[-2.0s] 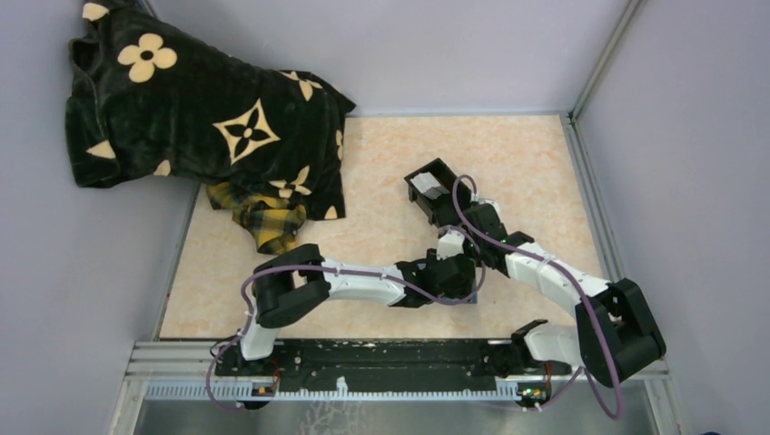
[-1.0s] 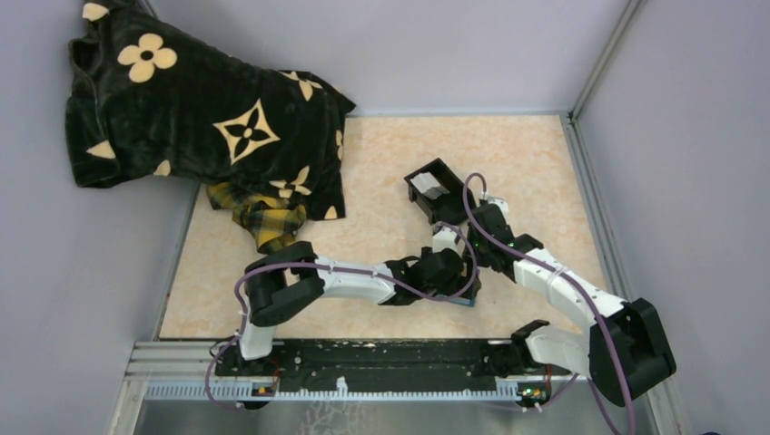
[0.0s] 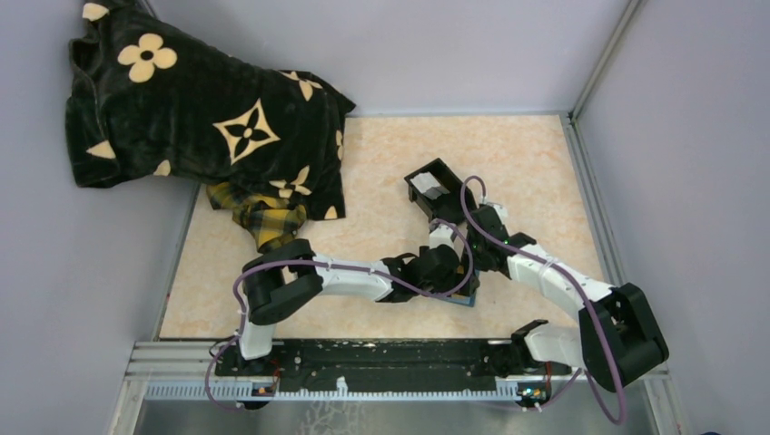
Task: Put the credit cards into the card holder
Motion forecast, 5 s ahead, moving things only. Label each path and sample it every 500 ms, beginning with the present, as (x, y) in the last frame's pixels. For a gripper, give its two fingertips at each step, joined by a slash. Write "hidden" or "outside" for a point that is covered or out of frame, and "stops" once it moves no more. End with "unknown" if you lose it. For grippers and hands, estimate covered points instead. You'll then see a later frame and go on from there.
blue card holder: (448, 285) (448, 285) (448, 285) (448, 285) (448, 285) hidden hidden hidden (427, 264) stops
gold credit card: (455, 282) (455, 282) (455, 282) (454, 282) (452, 282) hidden hidden hidden (425, 262) stops
robot's left gripper: (445, 278)/(473, 283) (445, 278)/(474, 283) (446, 278)/(473, 285) (447, 278)/(472, 291) (444, 278)/(469, 292) (434, 276)/(462, 288) (418, 278)/(448, 288) (404, 278)/(435, 283) (393, 275)/(424, 280) (388, 250)/(420, 252) (379, 232)/(408, 233)
robot's right gripper: (462, 261)/(467, 263) (465, 260)/(469, 261) (459, 262)/(463, 263) (455, 274)/(459, 275) (452, 275)/(457, 276) (449, 270)/(453, 271) (437, 265)/(441, 266) (434, 266)/(438, 267) (436, 268)/(440, 269) (429, 253)/(434, 253) (444, 261)/(448, 261)

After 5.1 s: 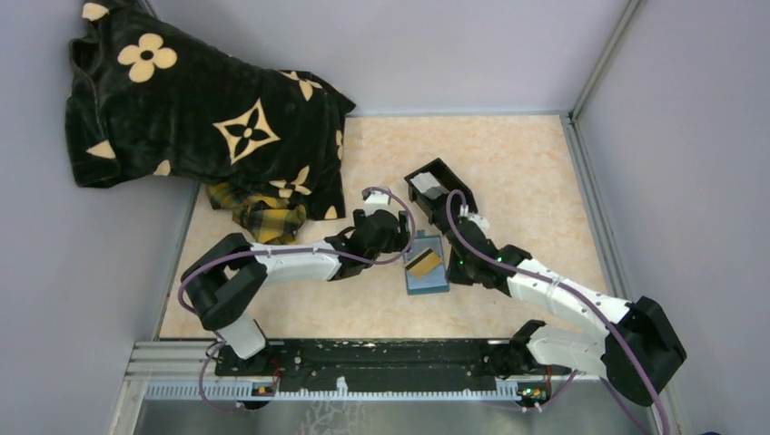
robot's left gripper: (379, 230)/(407, 232) (382, 228)/(407, 230) (387, 224)/(410, 226) (403, 235)/(420, 237) (399, 247)/(415, 247) (391, 262)/(407, 259) (388, 277)/(406, 274) (377, 288)/(400, 283) (365, 284)/(389, 283) (384, 273)/(405, 273) (394, 269)/(414, 266)
robot's right gripper: (448, 275)/(449, 275) (441, 299)/(441, 299) (436, 294)/(436, 294) (443, 285)/(443, 285) (451, 279)/(451, 279) (455, 275)/(455, 275) (456, 271)/(456, 271) (454, 268)/(454, 268) stops

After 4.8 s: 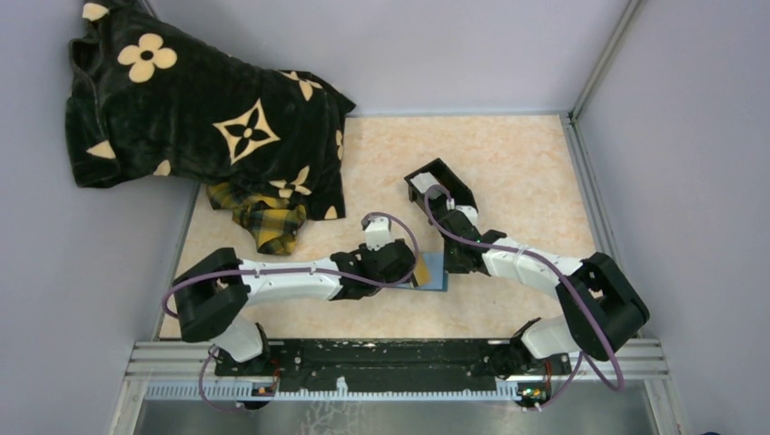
robot's left gripper: (388, 269)/(408, 267) (398, 269)/(417, 267) (398, 264)/(418, 261) (401, 257)/(421, 254) (403, 255)/(423, 251) (406, 255)/(425, 252) (408, 255)/(427, 252) (410, 255)/(430, 252) (401, 254)/(416, 252) (398, 263)/(398, 263) (406, 262)/(406, 262)

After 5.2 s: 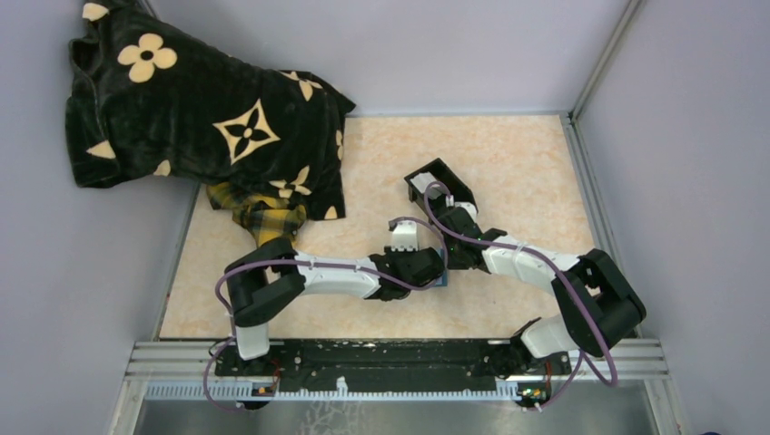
robot's left gripper: (410, 264)/(410, 264) (415, 267)/(415, 267) (418, 268)/(418, 268) (413, 251)/(415, 251) (385, 222)/(413, 222) (379, 208)/(404, 206) (393, 205)/(411, 202) (405, 208)/(417, 205) (412, 207)/(423, 204) (416, 207)/(426, 204) (412, 200)/(422, 197)
robot's right gripper: (449, 262)/(449, 262) (449, 262)/(449, 262) (449, 262)/(449, 262) (453, 257)/(453, 257) (438, 200)/(457, 199) (436, 173)/(452, 171) (429, 177)/(443, 175) (430, 178)/(441, 177) (427, 178)/(434, 178) stops

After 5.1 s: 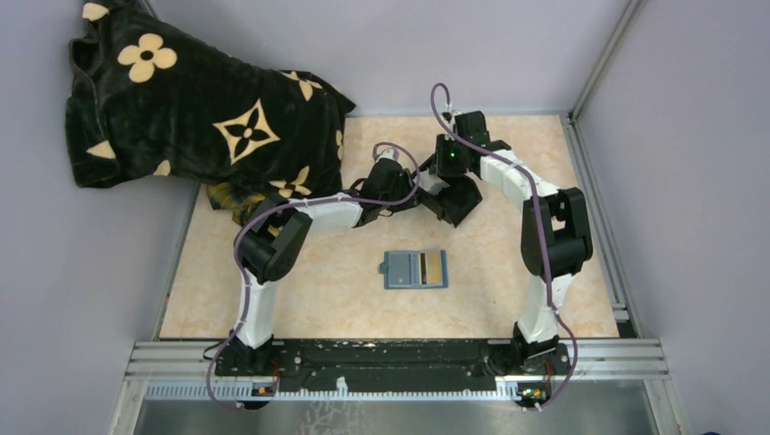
gold credit card: hidden (445, 184) (449, 184) (450, 202) (449, 227) (437, 267) (426, 277) (424, 273) (421, 259) (421, 245) (421, 240)
robot's left gripper: (412, 199)/(422, 196) (412, 187)/(422, 184) (407, 186)/(420, 183) (397, 181)/(413, 178) (413, 208)/(424, 215) (425, 244)/(428, 258) (430, 265)/(430, 273) (428, 271)/(428, 271) (423, 250)/(423, 250) (422, 233)/(422, 233) (418, 231)/(418, 231)
robot's right gripper: (429, 173)/(433, 173) (438, 174)/(439, 174) (450, 177)/(450, 177) (456, 165)/(456, 165) (457, 215)/(457, 215) (448, 257)/(448, 257) (438, 267)/(438, 267) (436, 259)/(440, 258) (441, 251)/(451, 249) (434, 251)/(443, 250) (436, 245)/(445, 245)

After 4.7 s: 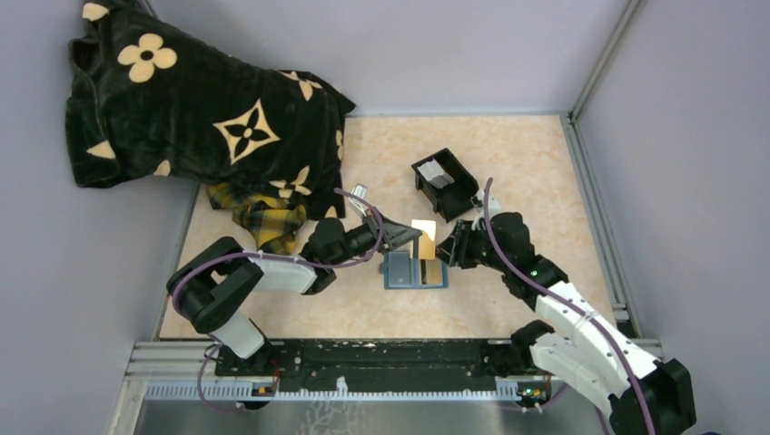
gold credit card: (422, 240) (420, 240) (422, 242) (423, 243) (422, 242) (424, 250) (423, 257) (422, 262) stops
robot's left gripper: (421, 232)/(421, 232) (416, 231)/(416, 231) (418, 233)/(418, 233) (420, 235)/(420, 235) (404, 238)/(406, 232) (388, 250)/(392, 249) (391, 267)/(393, 267) (388, 273)/(389, 273) (385, 276)/(386, 276) stops
robot's right gripper: (433, 249)/(442, 249) (436, 244)/(445, 244) (429, 244)/(437, 244) (425, 244)/(425, 244) (425, 243)/(425, 243) (426, 253)/(426, 253) (425, 258)/(425, 258) (424, 263)/(424, 263) stops

